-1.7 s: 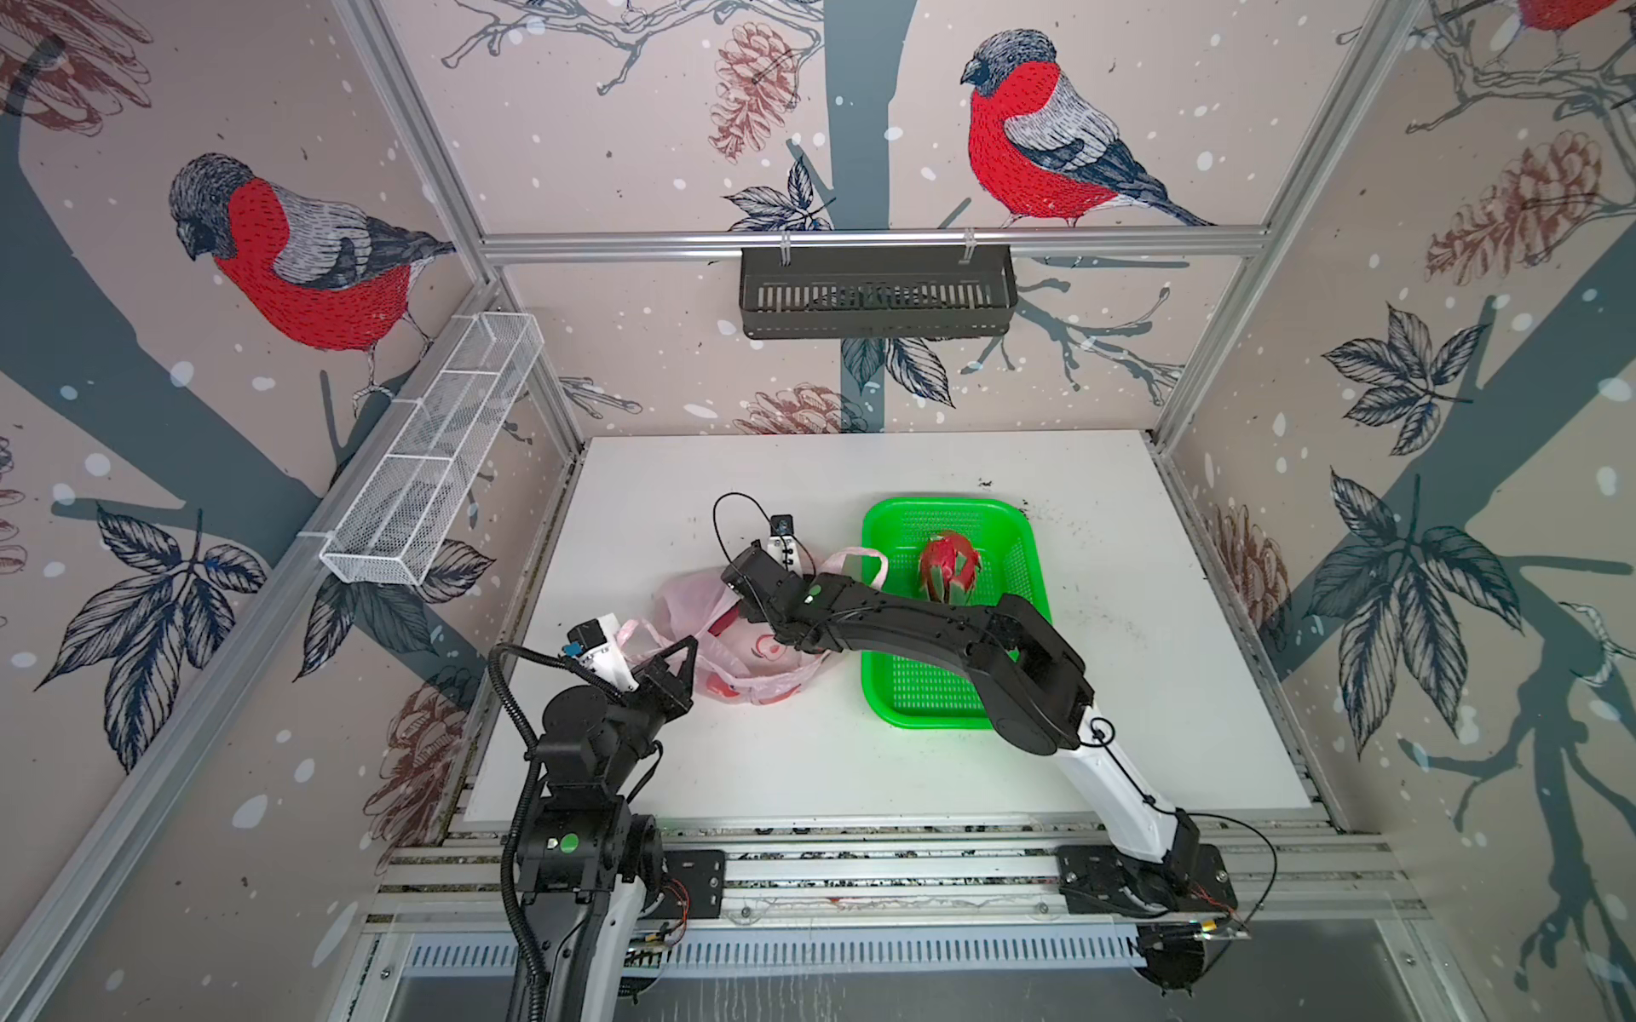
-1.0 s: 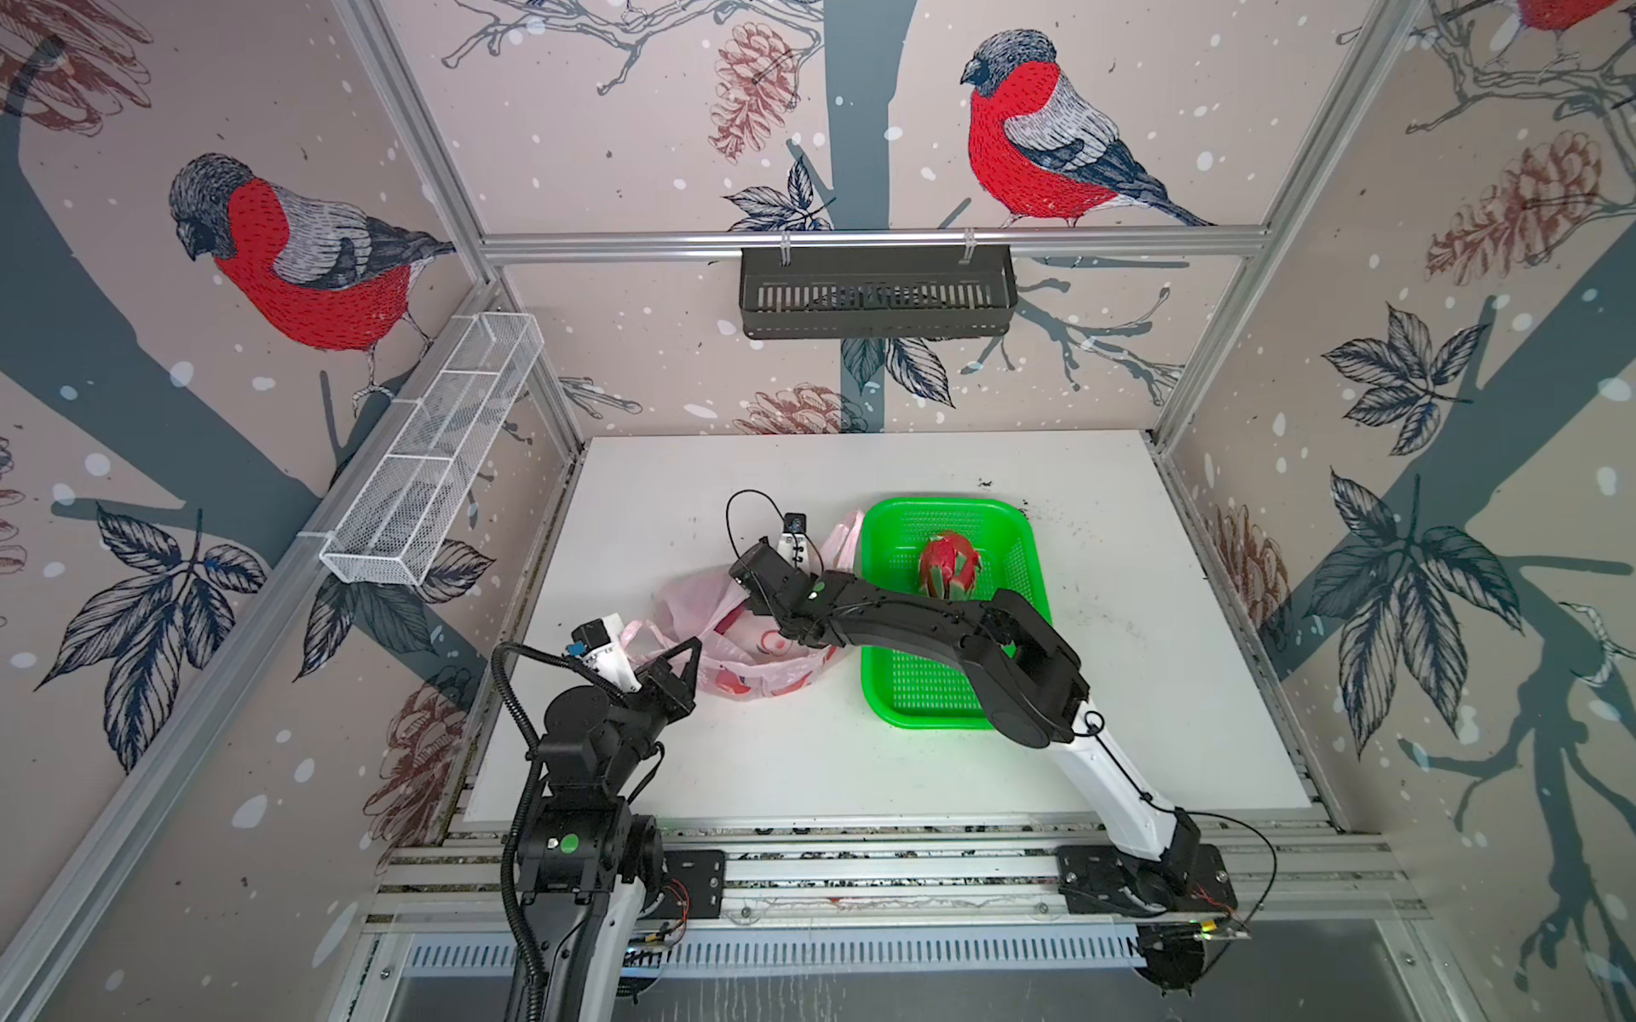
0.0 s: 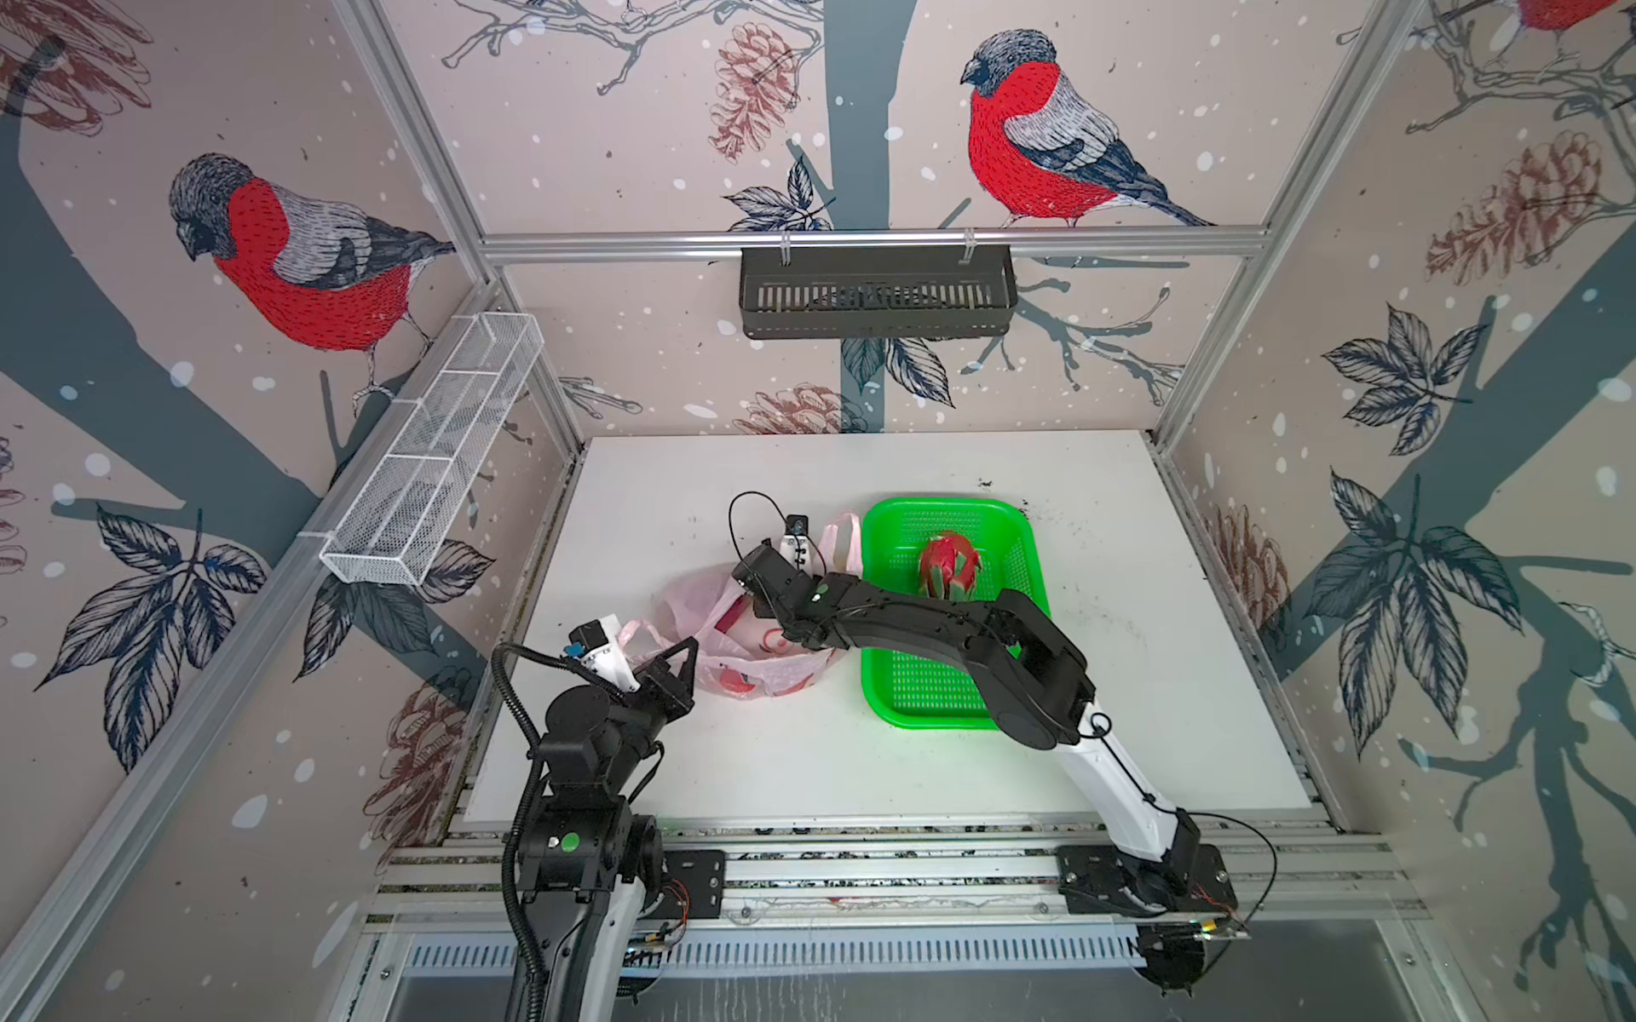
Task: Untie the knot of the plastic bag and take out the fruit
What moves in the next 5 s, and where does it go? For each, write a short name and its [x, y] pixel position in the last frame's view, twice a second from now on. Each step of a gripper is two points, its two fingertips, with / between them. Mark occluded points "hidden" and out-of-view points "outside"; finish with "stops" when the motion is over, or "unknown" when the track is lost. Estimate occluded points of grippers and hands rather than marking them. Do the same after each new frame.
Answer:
orange: hidden hidden hidden [754, 603] [753, 597] [742, 568] [745, 515] [800, 432] [890, 435] [932, 480] [918, 526]
right gripper: [736, 600]/[767, 570] [732, 609]/[763, 578] [731, 612]/[762, 582] [736, 616]/[766, 586] [737, 612]/[768, 582] [728, 585]/[757, 553] [730, 530]/[760, 499] [782, 447]/[819, 423] [871, 449]/[911, 430] [911, 491]/[952, 476] [895, 539]/[936, 522]

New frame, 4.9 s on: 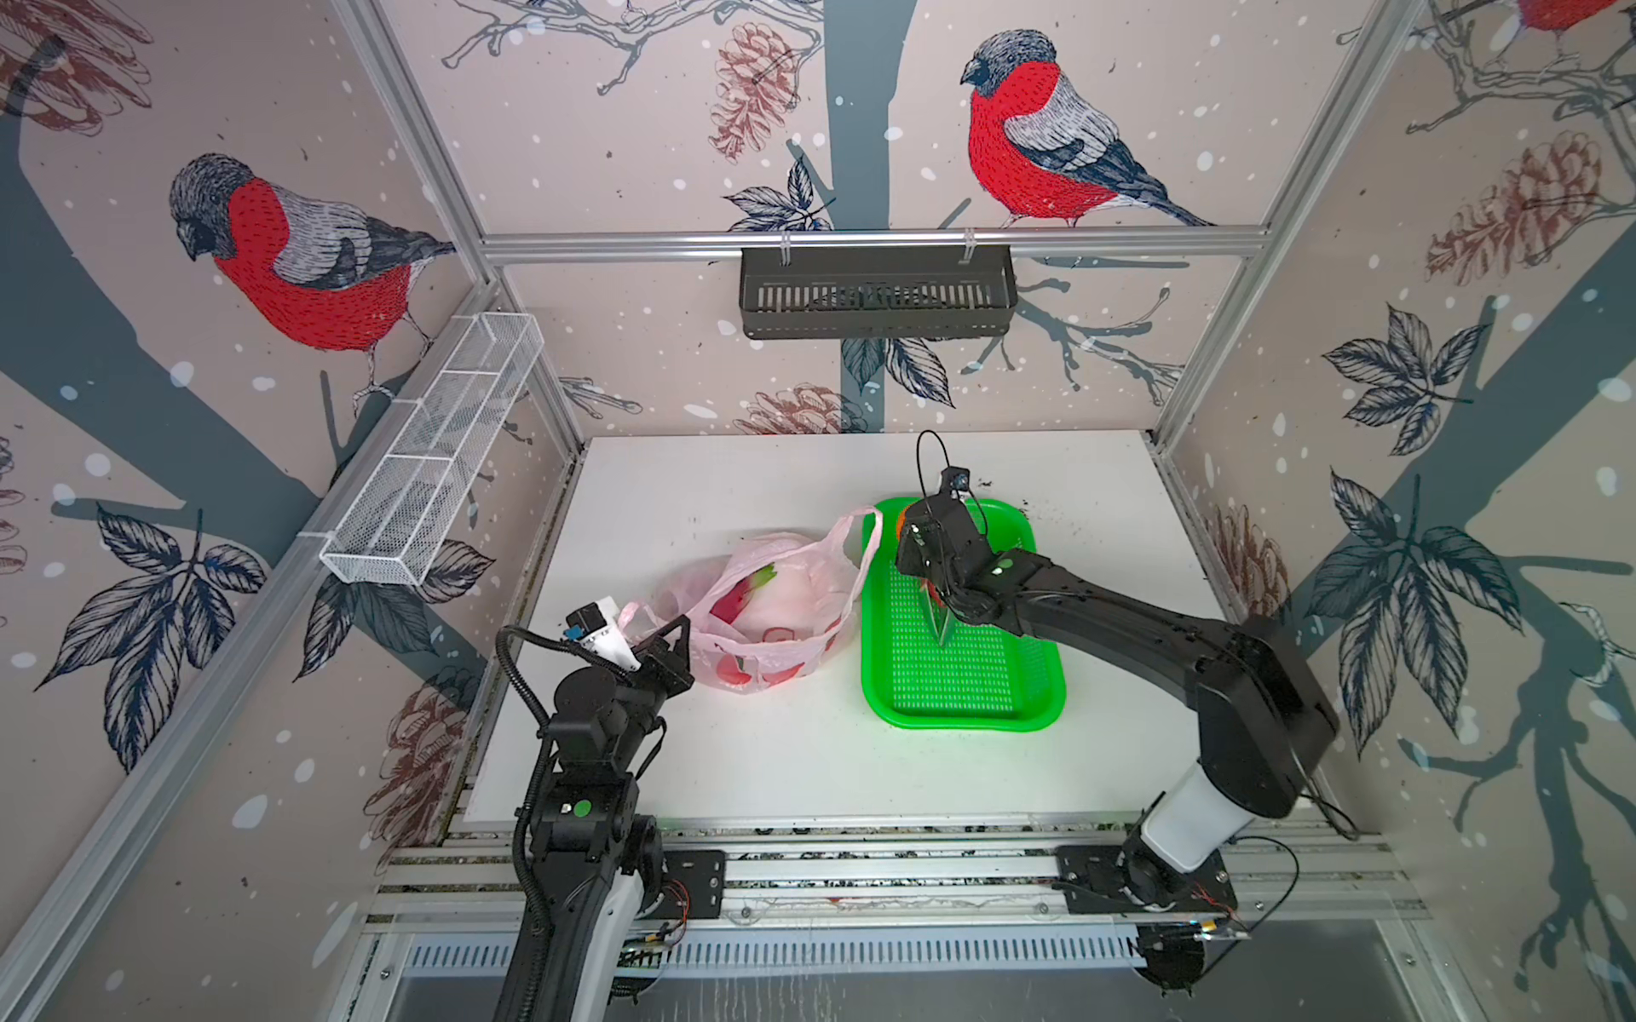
orange: [918, 526] hidden hidden hidden hidden hidden hidden [900, 557] stops
right gripper: [897, 537]/[938, 519] [888, 551]/[929, 535] [882, 563]/[923, 547] [880, 565]/[921, 547] [878, 566]/[922, 547] [875, 569]/[926, 546] [884, 563]/[934, 539] [910, 608]/[953, 577] [798, 636]/[837, 599] [733, 663]/[767, 623] [755, 671]/[786, 634]

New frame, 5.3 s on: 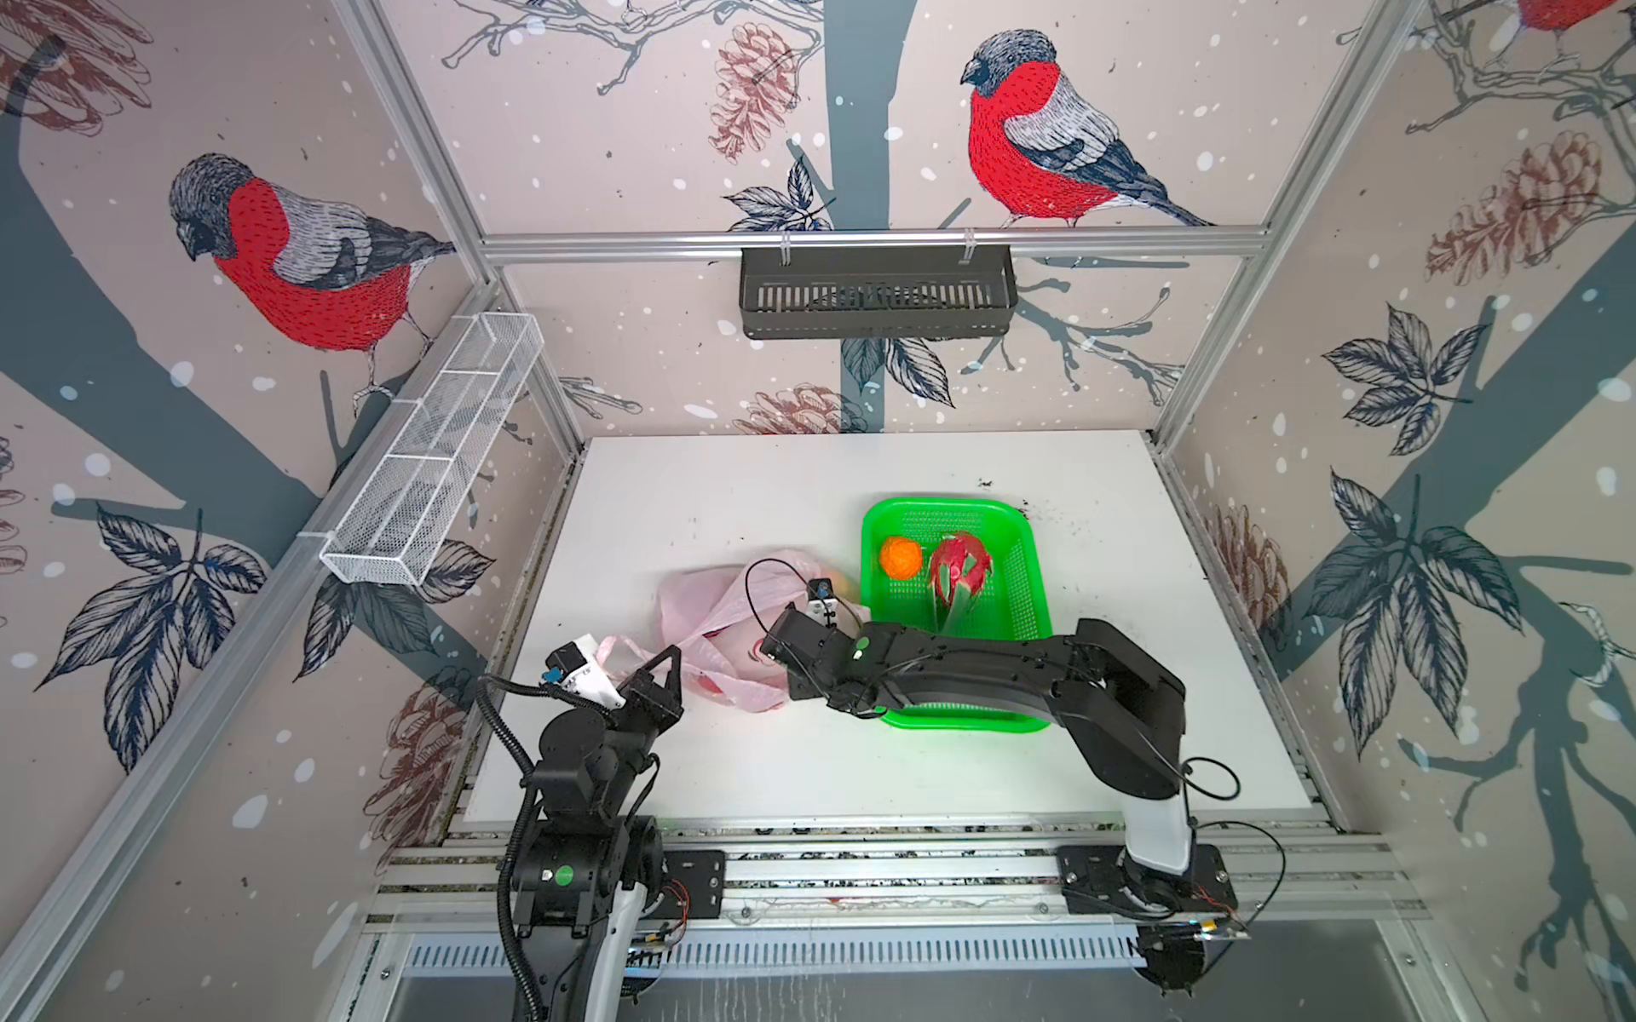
pink plastic bag: [744, 631] [730, 632] [730, 629] [731, 626] [726, 624] [720, 621] stops
small yellow fruit: [836, 590] hidden hidden [810, 572] hidden hidden hidden hidden hidden hidden [764, 542]
right gripper: [762, 654]/[792, 618] [753, 608]/[784, 571] [743, 632]/[767, 590] [744, 672]/[754, 626] [738, 651]/[751, 615] [733, 629]/[747, 603] stops

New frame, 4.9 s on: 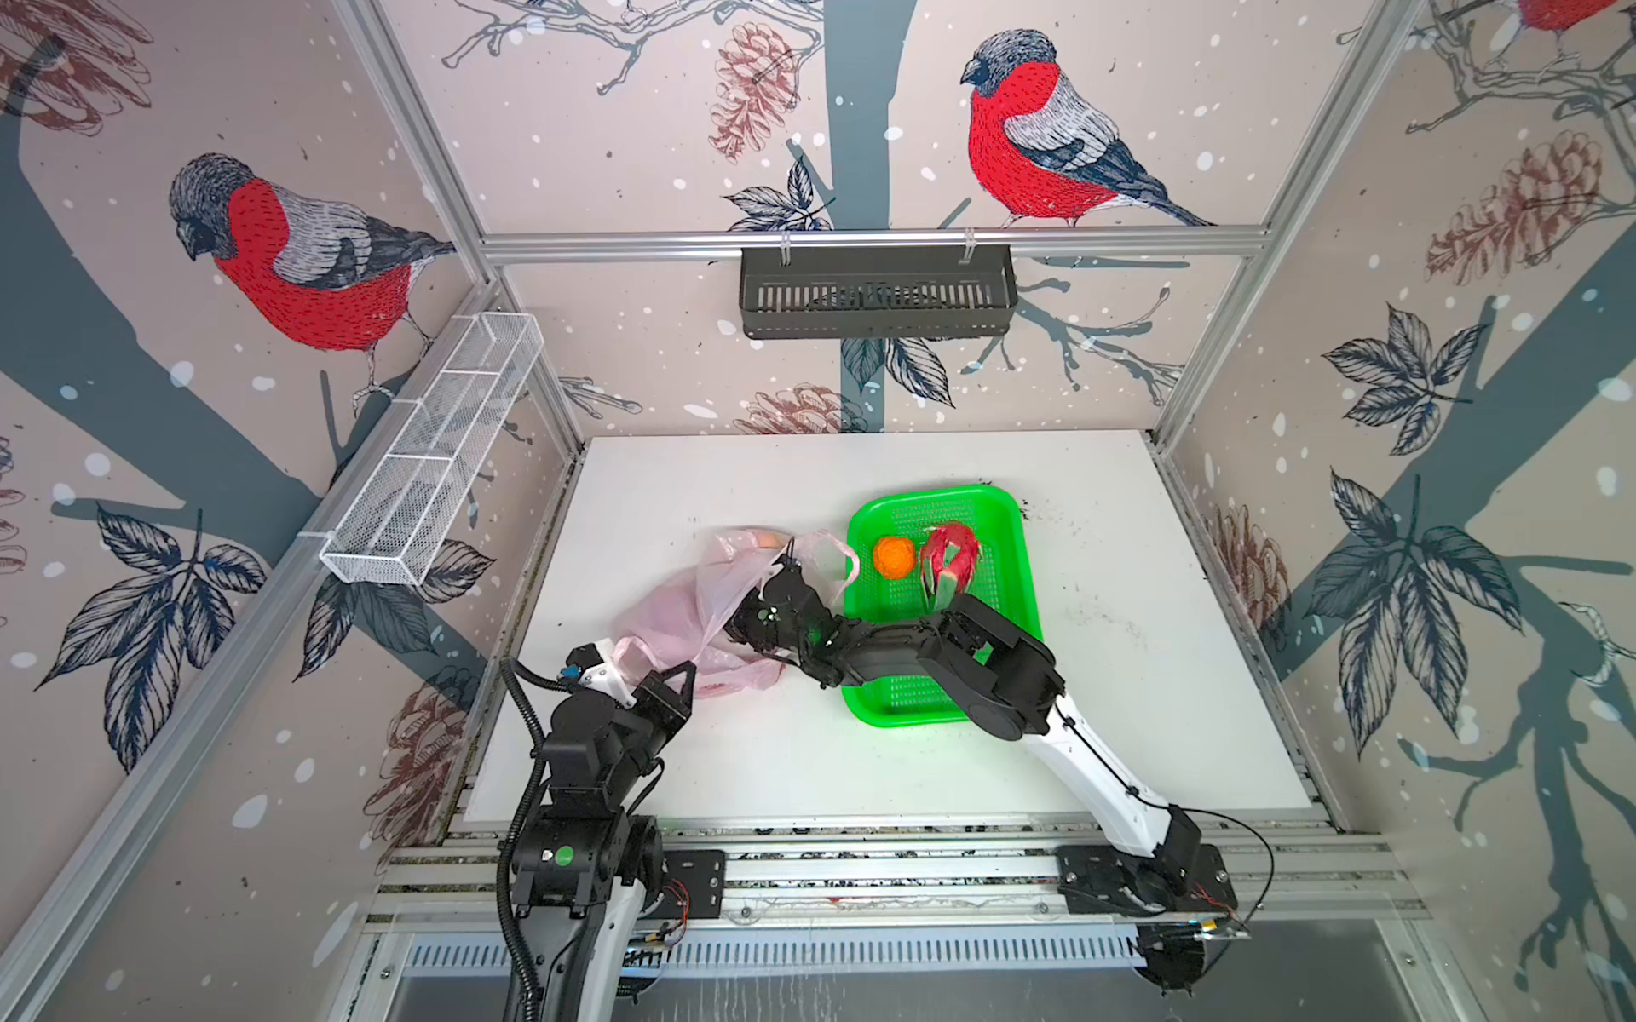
small yellow fruit: [764, 542] hidden hidden hidden [783, 579] [787, 585] [783, 585] [786, 569] [788, 568] [790, 567] hidden
right gripper: [721, 626]/[736, 600] [723, 626]/[739, 600] [721, 623]/[736, 598] [729, 618]/[746, 598] [749, 614]/[768, 596] [767, 619]/[784, 597] [765, 620]/[780, 593] [748, 621]/[765, 589] [728, 634]/[740, 591] stops

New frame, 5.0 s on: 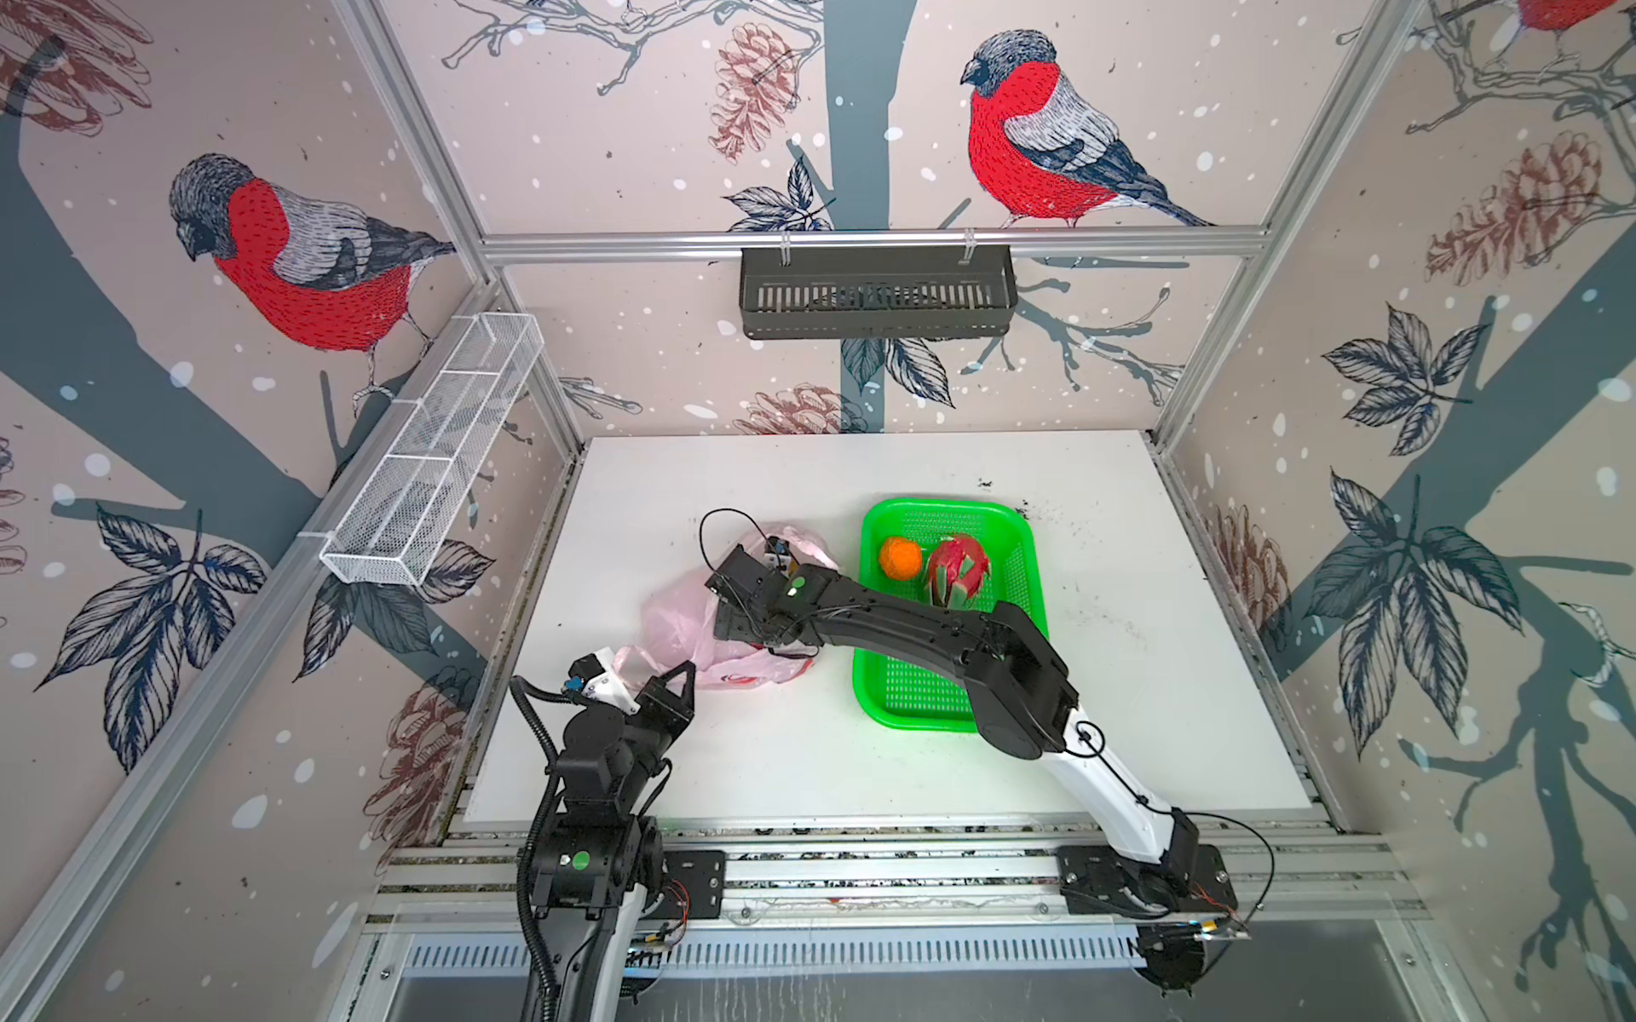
red dragon fruit: hidden hidden hidden [757, 618] [759, 621] [756, 621] [741, 621] [728, 621] [721, 621] [721, 604] [748, 521]
left gripper: [626, 669]/[634, 672] [629, 669]/[637, 672] [629, 669]/[637, 672] [625, 667]/[632, 670] [621, 666]/[628, 669] [619, 662]/[626, 664] [618, 650]/[626, 653] [616, 643]/[624, 645] stops
right gripper: [718, 636]/[731, 588] [721, 634]/[736, 588] [723, 631]/[740, 588] [730, 631]/[747, 590] [737, 630]/[752, 590] [735, 625]/[750, 590] [716, 624]/[731, 588] [705, 628]/[716, 590] [700, 632]/[711, 593] [703, 620]/[714, 580] [730, 541]/[742, 502]

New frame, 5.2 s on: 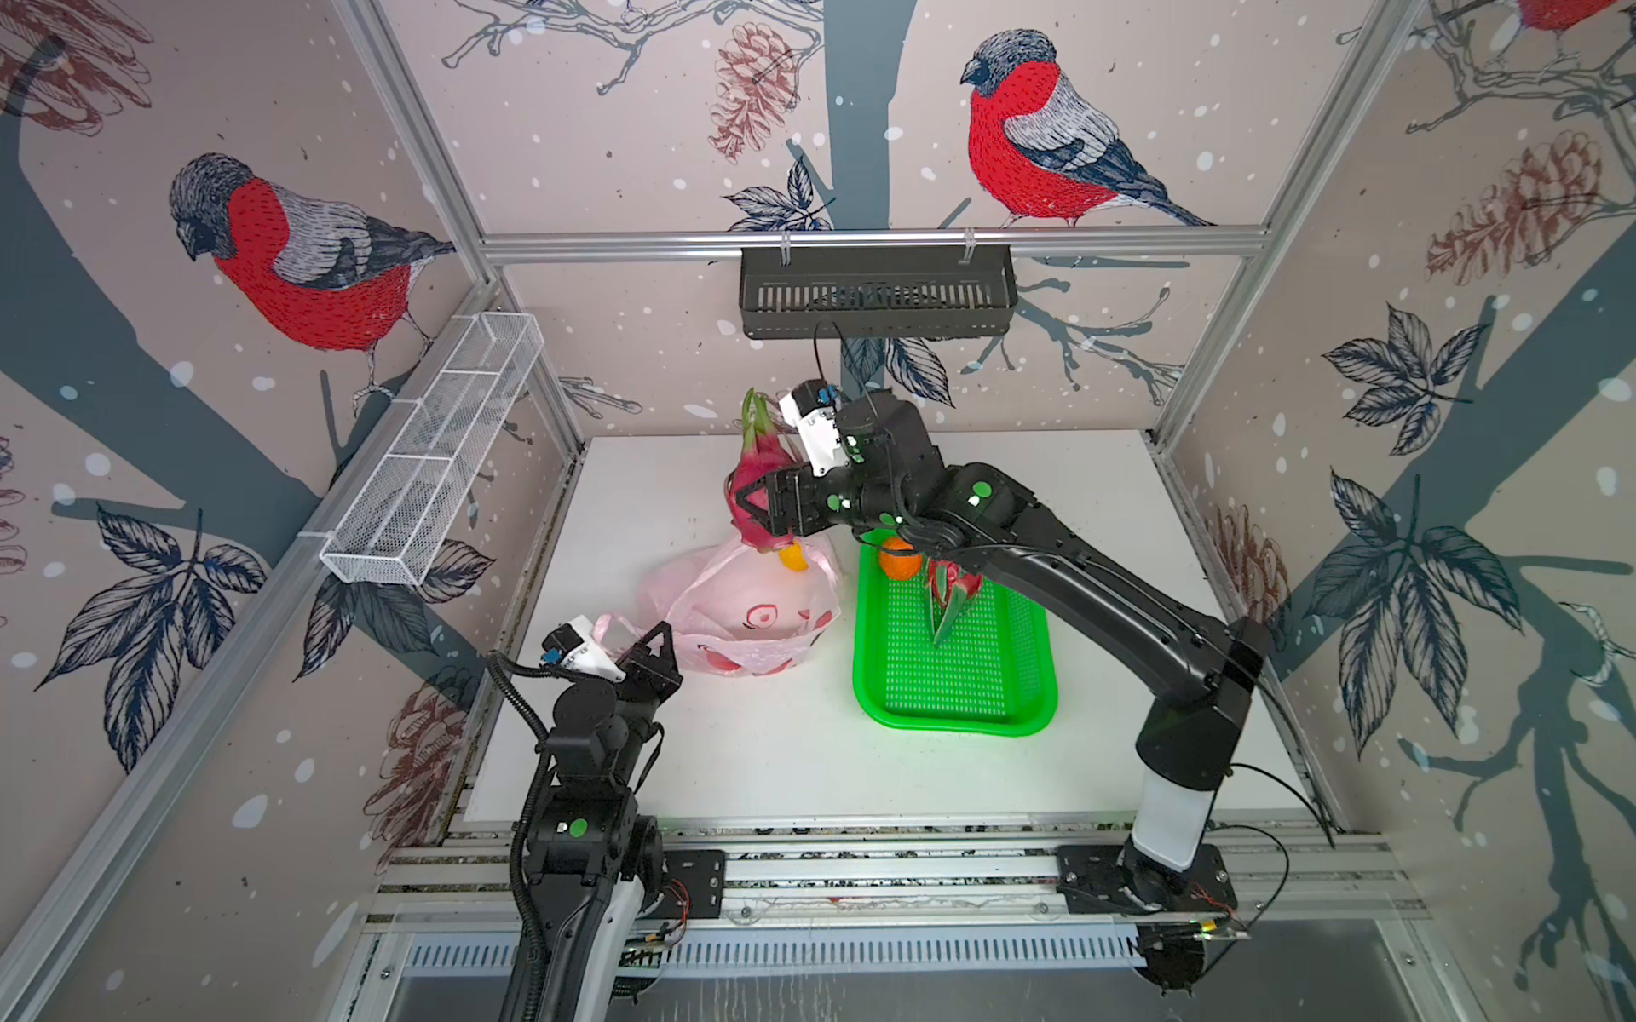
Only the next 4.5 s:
red dragon fruit: [759, 488] [869, 468] [886, 540] [903, 612] [909, 645] stops
right gripper: [741, 508]/[754, 470] [846, 483]/[867, 452] [863, 551]/[891, 523] [880, 618]/[916, 594] [883, 651]/[925, 626] stops

